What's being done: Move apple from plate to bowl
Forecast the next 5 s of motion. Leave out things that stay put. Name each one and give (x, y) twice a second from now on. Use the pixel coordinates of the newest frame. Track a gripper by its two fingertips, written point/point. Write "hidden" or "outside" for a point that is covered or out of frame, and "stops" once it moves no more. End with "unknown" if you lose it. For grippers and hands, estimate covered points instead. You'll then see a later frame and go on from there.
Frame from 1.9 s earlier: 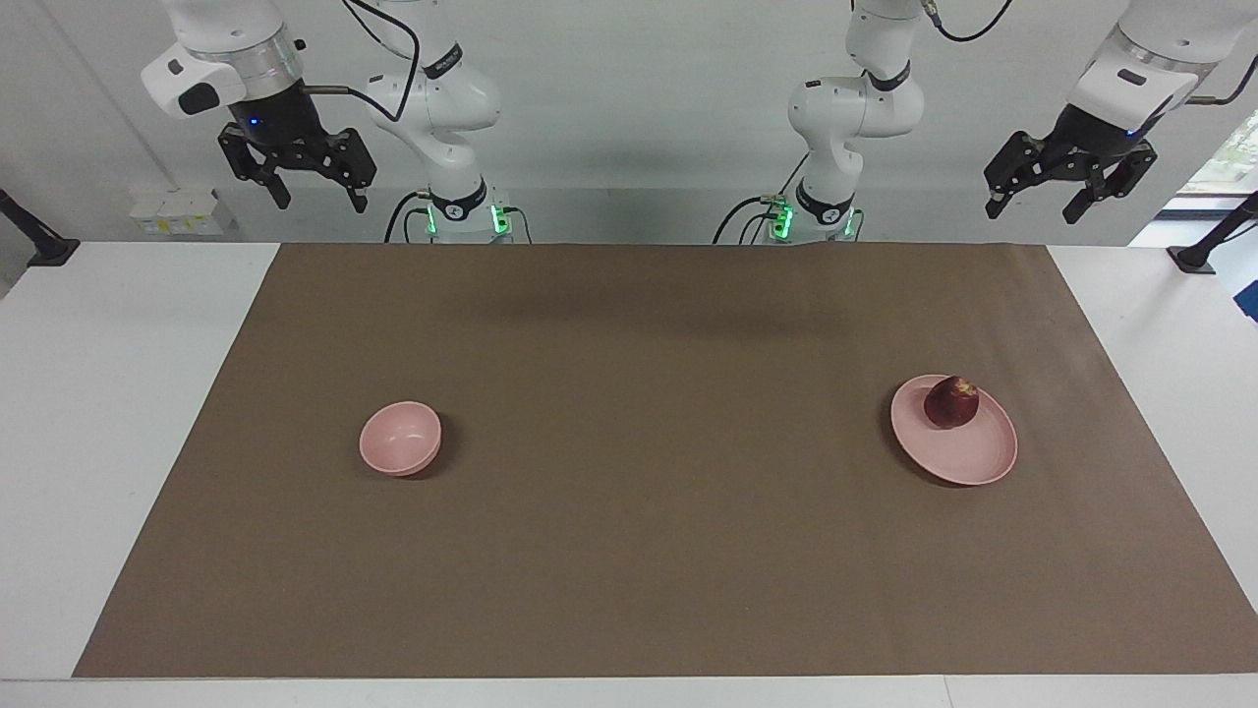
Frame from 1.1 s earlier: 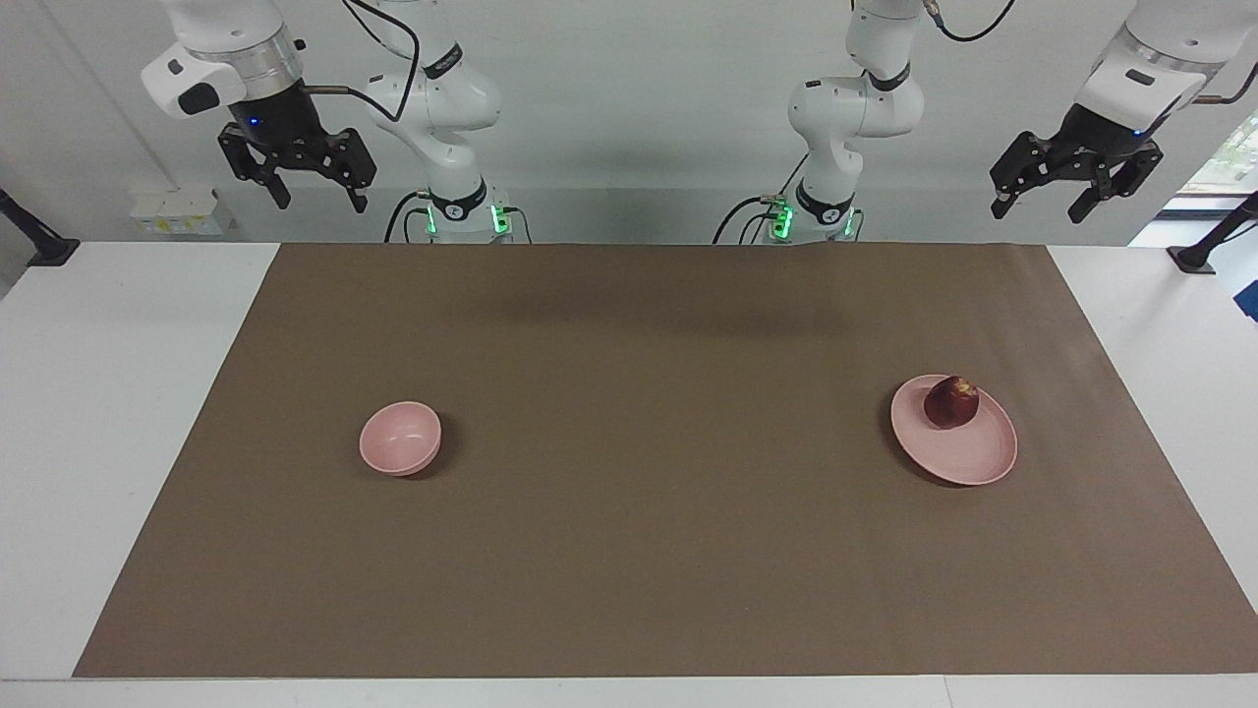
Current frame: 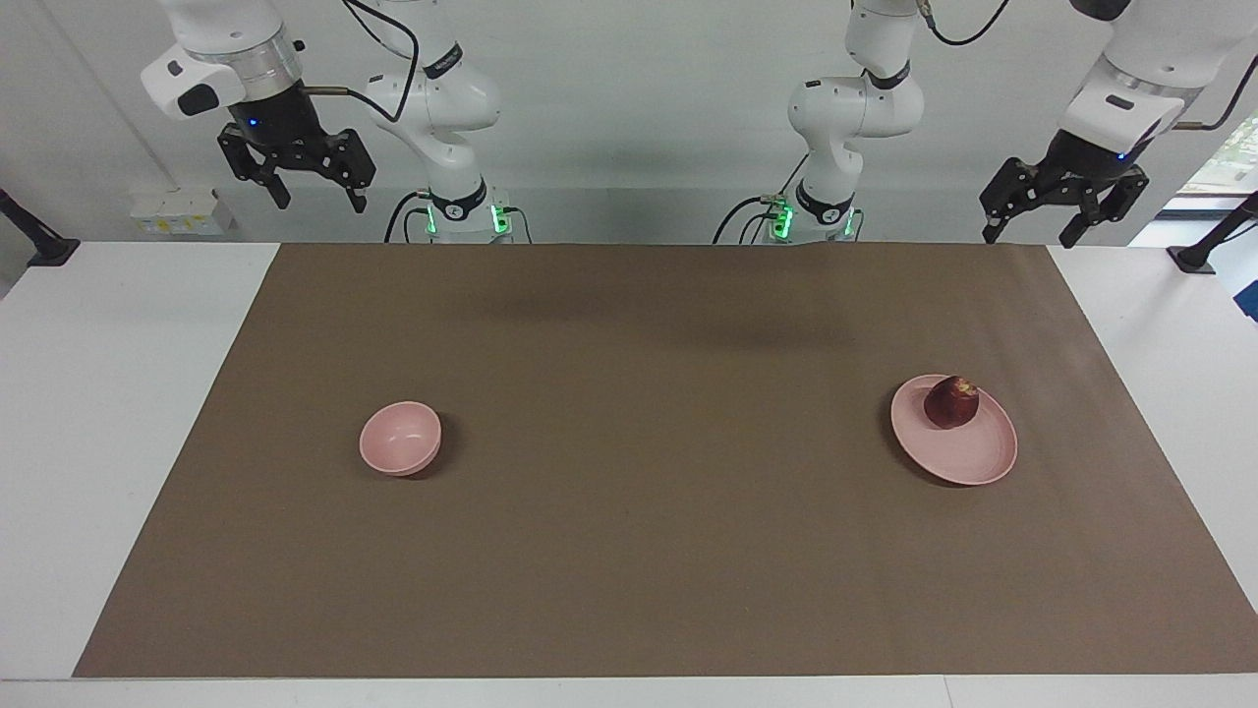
dark red apple: (951, 403) (951, 403) (951, 403) (953, 403) (955, 403) (969, 407) (906, 412) (806, 401) (760, 378) (700, 335) (667, 313)
robot's left gripper: (991, 240)/(1063, 244) (953, 329)/(1017, 333) (945, 380)/(1002, 381) (934, 408)/(987, 409) (936, 408)/(975, 409) (959, 413)/(1000, 413) (894, 416)/(931, 421) (793, 402)/(820, 412) (731, 355)/(757, 375) (678, 307)/(702, 334) (651, 296)/(676, 325)
robot's right gripper: (287, 202)/(358, 207) (287, 202)/(359, 207) (288, 202)/(359, 206) (288, 201)/(359, 206) (289, 202)/(359, 206) (289, 202)/(359, 206) (289, 202)/(359, 206) (290, 202)/(360, 206) (330, 242)/(396, 239) (409, 282)/(459, 282) (483, 300)/(510, 312)

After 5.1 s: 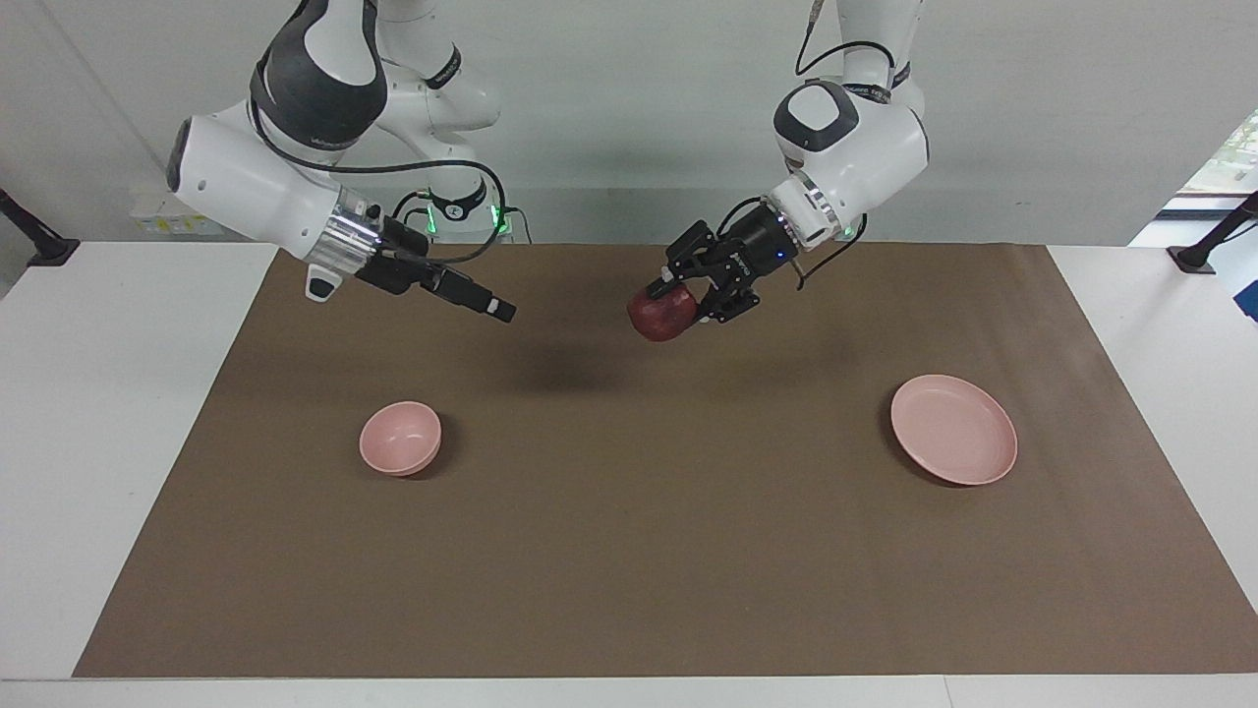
dark red apple: (662, 311) (658, 303) (657, 303) (657, 303) (657, 303) (653, 304) (640, 309) (627, 314) (550, 351) (471, 383) (409, 407)
robot's left gripper: (650, 294)/(675, 323) (645, 288)/(671, 318) (643, 287)/(669, 316) (643, 287)/(669, 316) (643, 287)/(669, 316) (643, 289)/(669, 317) (643, 288)/(669, 317) (649, 281)/(684, 321) (684, 304)/(723, 341) (723, 333)/(774, 354) (813, 354)/(872, 362)
robot's right gripper: (504, 302)/(529, 319) (600, 302)/(628, 326) (607, 298)/(629, 328) (629, 286)/(652, 317) (640, 282)/(665, 312) (645, 287)/(665, 312) (645, 287)/(665, 312) (620, 297)/(638, 322) (533, 341)/(559, 358) (437, 384)/(476, 393) (393, 402)/(436, 407)

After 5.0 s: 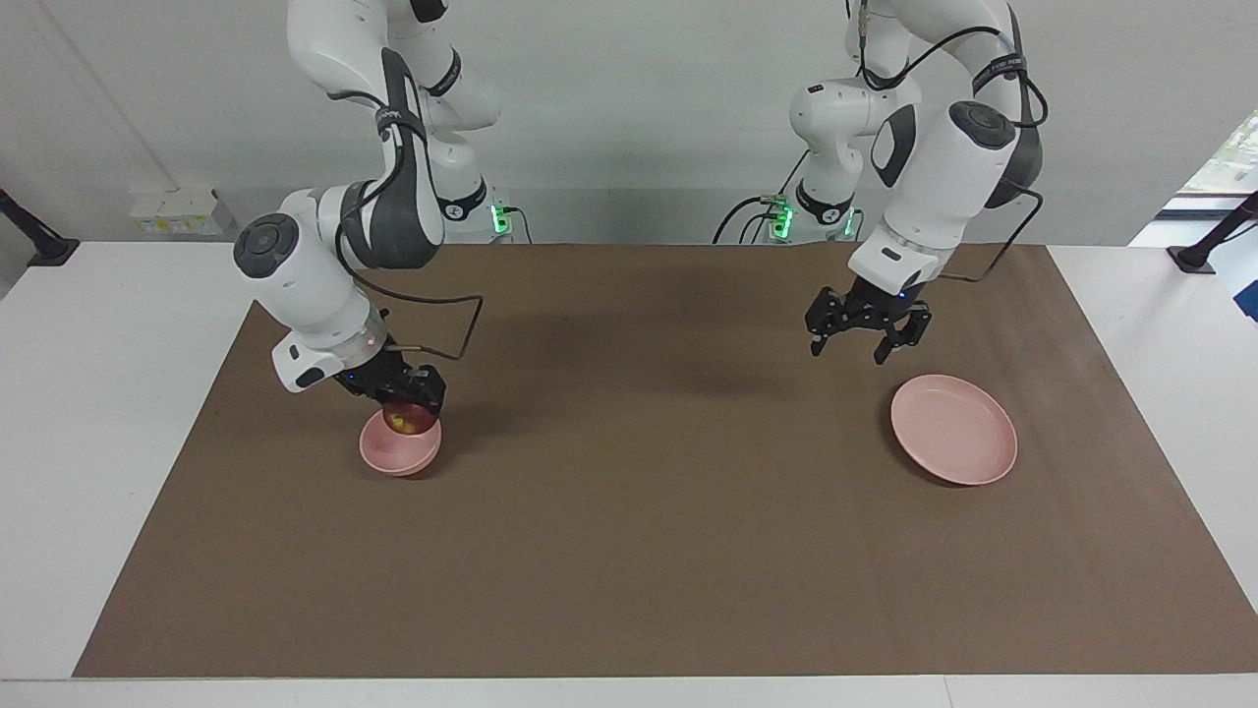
dark red apple: (409, 407) (401, 412) (393, 417) (398, 425) (403, 432) stops
robot's left gripper: (811, 353)/(869, 362) (868, 357)/(930, 360) (886, 366)/(949, 370) (901, 362)/(965, 365) (964, 304)/(1037, 306) (979, 246)/(1055, 249) (973, 219)/(1049, 223) (980, 220)/(1055, 223) stops
robot's right gripper: (394, 402)/(436, 407) (370, 411)/(413, 413) (376, 414)/(417, 416) (366, 424)/(416, 427) (341, 423)/(398, 425) (340, 333)/(403, 339) (326, 257)/(393, 263) (294, 188)/(365, 193) (277, 182)/(350, 187) stops

